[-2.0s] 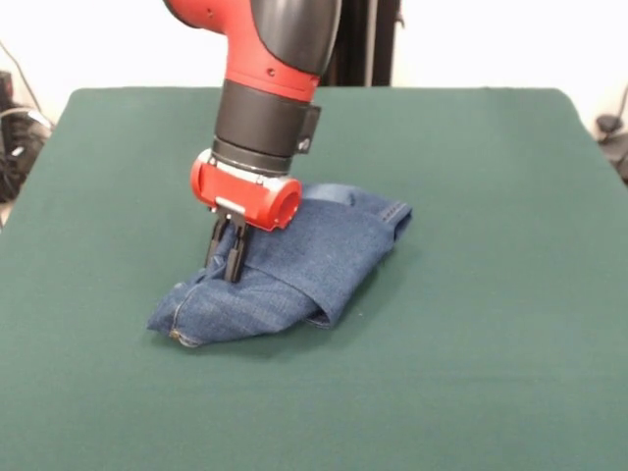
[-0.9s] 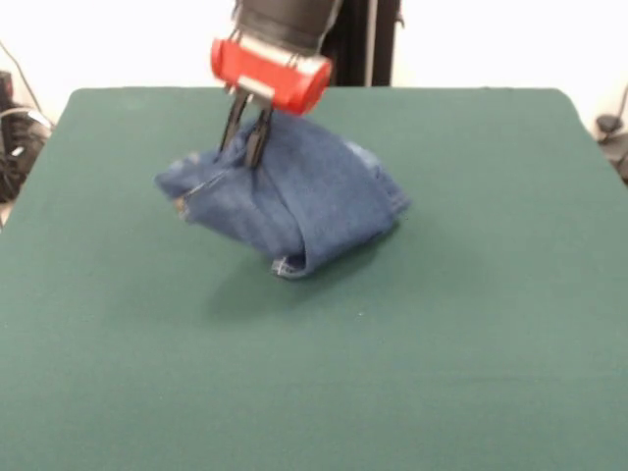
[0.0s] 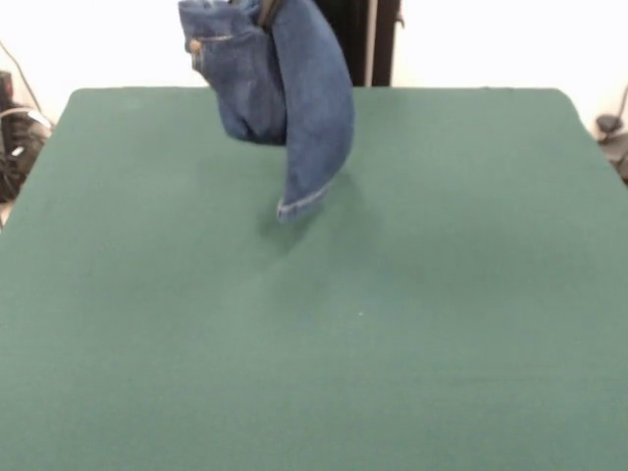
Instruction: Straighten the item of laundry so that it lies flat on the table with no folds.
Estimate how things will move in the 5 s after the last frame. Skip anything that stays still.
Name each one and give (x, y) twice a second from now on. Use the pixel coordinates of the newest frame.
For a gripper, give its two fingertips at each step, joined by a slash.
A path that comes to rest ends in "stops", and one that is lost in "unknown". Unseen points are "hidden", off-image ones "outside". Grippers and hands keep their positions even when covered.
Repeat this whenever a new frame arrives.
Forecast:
blue denim jeans: (277, 90) (267, 88) (222, 155) (192, 214) (201, 223) (237, 219) (286, 187) (290, 178) (278, 188) stops
robot gripper: (231, 10)/(263, 27) (219, 9)/(250, 26) (152, 111)/(179, 125) (127, 223)/(151, 236) (142, 243)/(166, 255) (185, 232)/(210, 245) (261, 192)/(288, 206) (267, 164)/(297, 185) (234, 158)/(270, 195) (239, 153)/(277, 192) (218, 135)/(251, 166)

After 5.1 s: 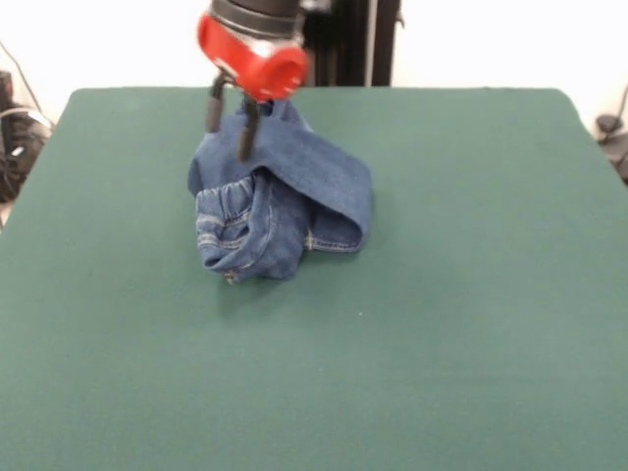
blue denim jeans: (276, 189) (276, 189) (276, 189) (276, 189) (276, 189) (276, 189) (275, 190) (266, 193) (262, 194) (257, 195) (246, 196)
robot gripper: (212, 131)/(243, 160) (163, 135)/(198, 161) (187, 176)/(228, 197) (224, 199)/(267, 215) (240, 201)/(285, 216) (260, 197)/(306, 213) (264, 193)/(308, 210) (239, 182)/(282, 200) (230, 175)/(270, 194) (219, 172)/(258, 192) (200, 176)/(236, 196)

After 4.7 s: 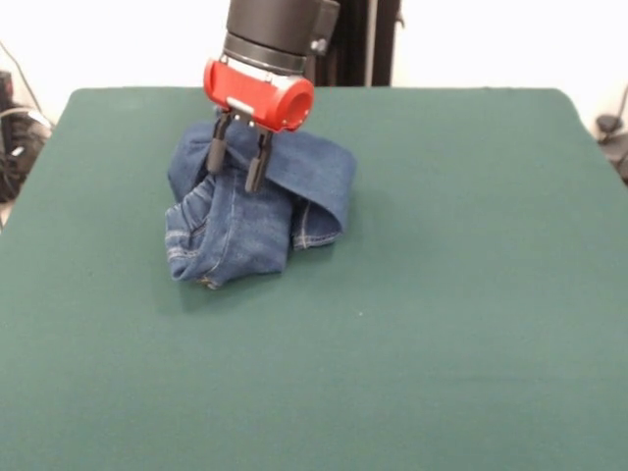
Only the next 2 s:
blue denim jeans: (254, 195) (241, 197) (227, 198) (218, 198) (219, 198)
robot gripper: (213, 171)/(251, 191) (191, 179)/(227, 200) (171, 189)/(204, 208) (159, 197)/(191, 216) (160, 197)/(192, 216)

